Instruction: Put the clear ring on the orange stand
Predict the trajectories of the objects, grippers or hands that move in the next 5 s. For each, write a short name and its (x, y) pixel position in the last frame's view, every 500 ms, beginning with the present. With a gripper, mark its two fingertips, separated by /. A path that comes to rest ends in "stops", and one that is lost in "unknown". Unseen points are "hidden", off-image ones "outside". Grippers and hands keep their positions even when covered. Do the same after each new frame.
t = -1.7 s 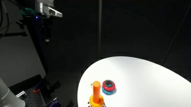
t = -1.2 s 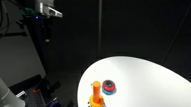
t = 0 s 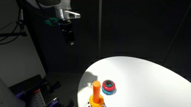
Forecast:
gripper: (72, 48)/(68, 45) (81, 54)/(76, 49) (82, 60)/(77, 53) (82, 61)/(78, 54) (88, 66)/(83, 59) (90, 75)/(86, 67) (92, 84)/(89, 75) (95, 87)/(93, 78) (96, 89)/(93, 80) stops

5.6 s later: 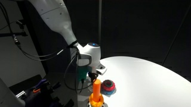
clear ring with beads: (94, 86) (94, 86) (96, 84) (97, 78) (96, 71) (94, 67) (95, 69) (96, 73) (96, 78) (96, 81) (96, 81)
gripper: (95, 91)/(93, 82) (95, 91)/(93, 83) (96, 88)/(94, 80) (96, 83)/(93, 76) (96, 76)/(92, 69) (93, 72)/(90, 65) (94, 75)/(91, 66) (95, 81)/(92, 71) (94, 86)/(92, 75) (94, 88)/(92, 77) (94, 89)/(92, 78)

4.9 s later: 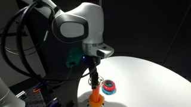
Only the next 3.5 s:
clear ring with beads: (96, 81) (96, 83) (96, 96) (96, 98) stops
gripper: (94, 89)/(92, 78) (94, 91)/(92, 79) (93, 93)/(91, 80) (93, 93)/(90, 80) (91, 87)/(87, 76) (89, 78)/(84, 69) (87, 72)/(82, 65) (86, 69)/(82, 63)

